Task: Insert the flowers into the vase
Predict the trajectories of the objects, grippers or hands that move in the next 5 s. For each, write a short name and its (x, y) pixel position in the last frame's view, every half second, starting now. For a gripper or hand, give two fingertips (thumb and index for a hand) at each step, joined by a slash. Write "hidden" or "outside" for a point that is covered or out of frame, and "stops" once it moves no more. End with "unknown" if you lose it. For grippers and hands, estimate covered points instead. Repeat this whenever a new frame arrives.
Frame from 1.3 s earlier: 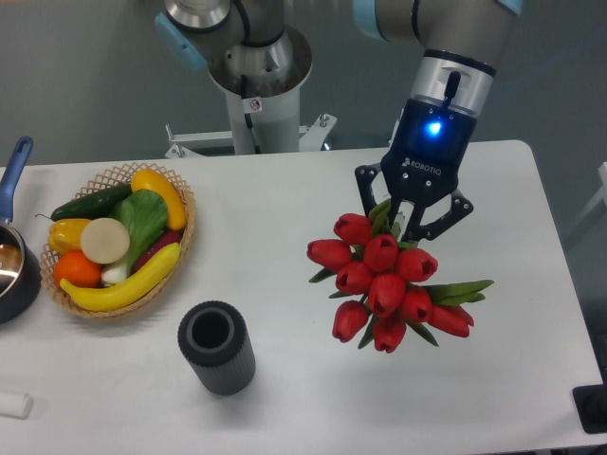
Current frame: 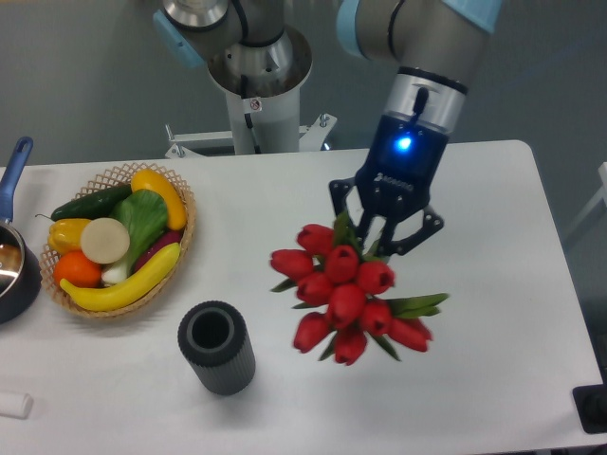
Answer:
red tulip bouquet: (349, 292) (234, 295) (121, 251) (123, 248) (134, 263) (148, 279) (172, 298) (196, 315) (197, 320) (199, 326) (207, 333)
gripper: (368, 279)/(355, 274) (271, 302)/(259, 295) (170, 292)/(162, 281) (158, 286)/(152, 275) (168, 303)/(162, 292) (168, 307)/(163, 296) (186, 320)/(179, 308) (207, 334)/(200, 322) (207, 336)/(201, 325) (208, 340)/(201, 328) (224, 350)/(206, 320)

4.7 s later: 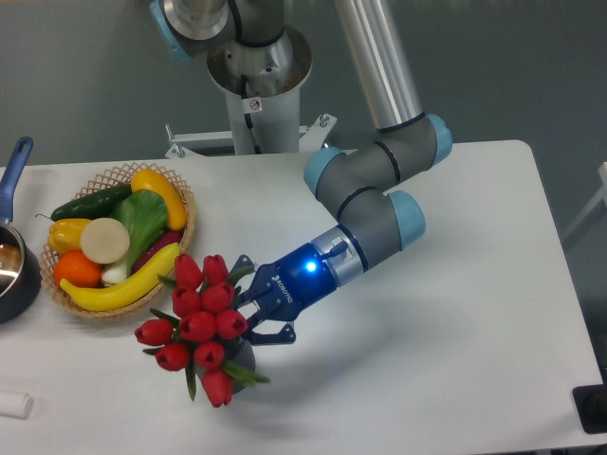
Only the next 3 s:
red tulip bouquet: (200, 328) (212, 337) (210, 336) (209, 336) (209, 336) (227, 286) (237, 253)
dark gray ribbed vase: (217, 348) (217, 348) (217, 348) (217, 348) (217, 348) (223, 313) (229, 289)
human hand: outside outside outside outside (184, 410)/(243, 393) (199, 351)/(255, 342) (209, 319)/(268, 317)
gripper: (213, 344)/(203, 327) (232, 356)/(208, 317) (252, 355)/(215, 302) (278, 343)/(235, 297) (325, 320)/(275, 284) (471, 203)/(402, 195) (500, 138)/(440, 129)

